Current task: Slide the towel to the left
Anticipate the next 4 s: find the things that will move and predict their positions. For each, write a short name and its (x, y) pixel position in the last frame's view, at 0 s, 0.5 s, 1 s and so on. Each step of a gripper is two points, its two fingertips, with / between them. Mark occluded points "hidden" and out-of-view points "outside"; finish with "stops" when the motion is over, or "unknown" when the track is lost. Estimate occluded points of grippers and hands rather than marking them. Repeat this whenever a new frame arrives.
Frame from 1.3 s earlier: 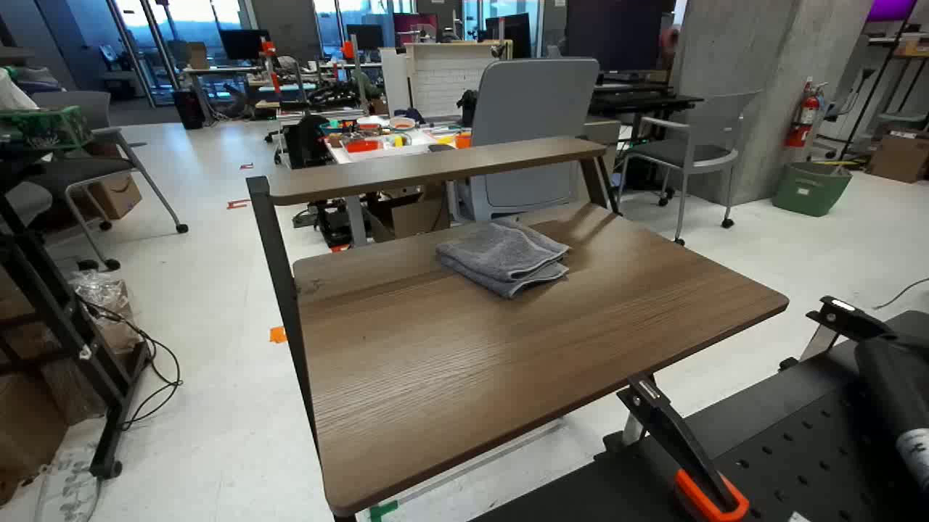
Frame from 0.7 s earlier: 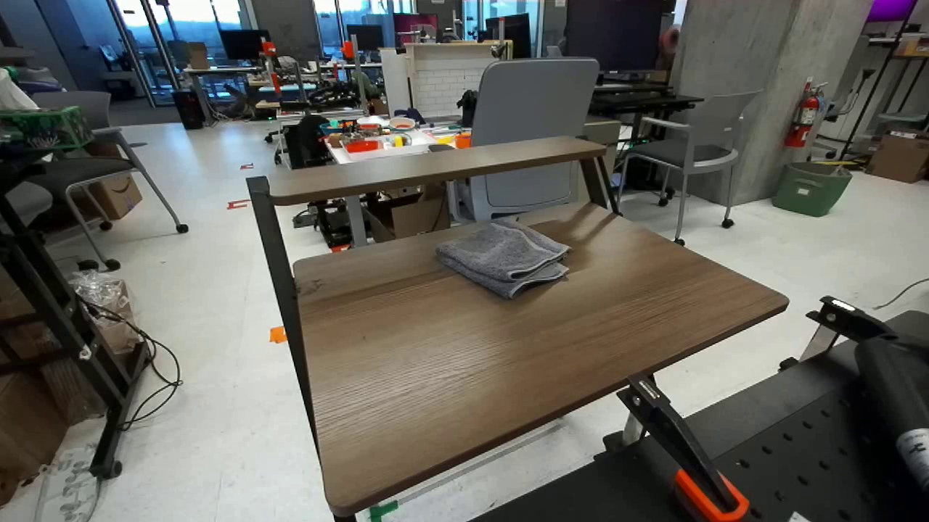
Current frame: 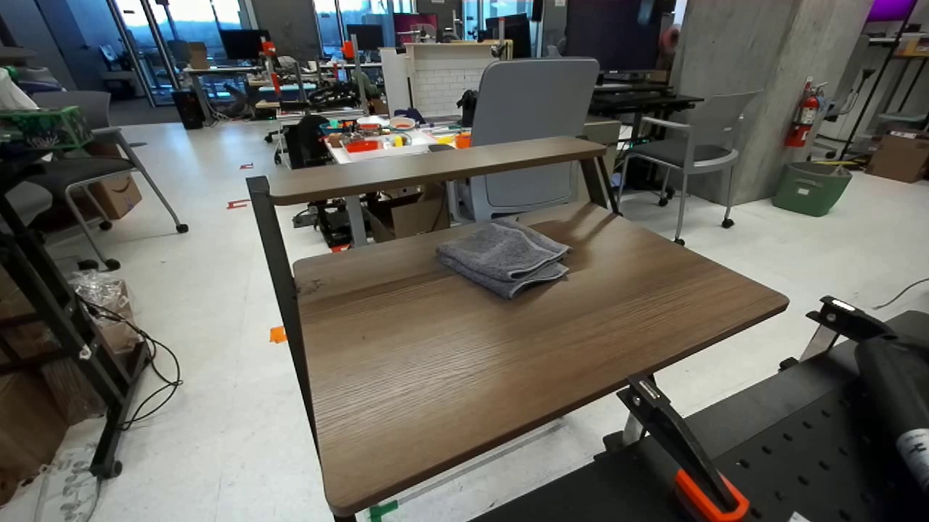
gray folded towel: (504, 258) (504, 258) (504, 258) (504, 258) (504, 258) (500, 262) (482, 280) (457, 310) (437, 347)
gripper: (646, 21)/(542, 19) (615, 125)/(539, 125) (593, 173)/(530, 172) (561, 216)/(504, 212) (553, 243)/(499, 239) (550, 262)/(498, 259) (532, 286)/(477, 287) (517, 317)/(457, 327) (507, 344)/(442, 365)

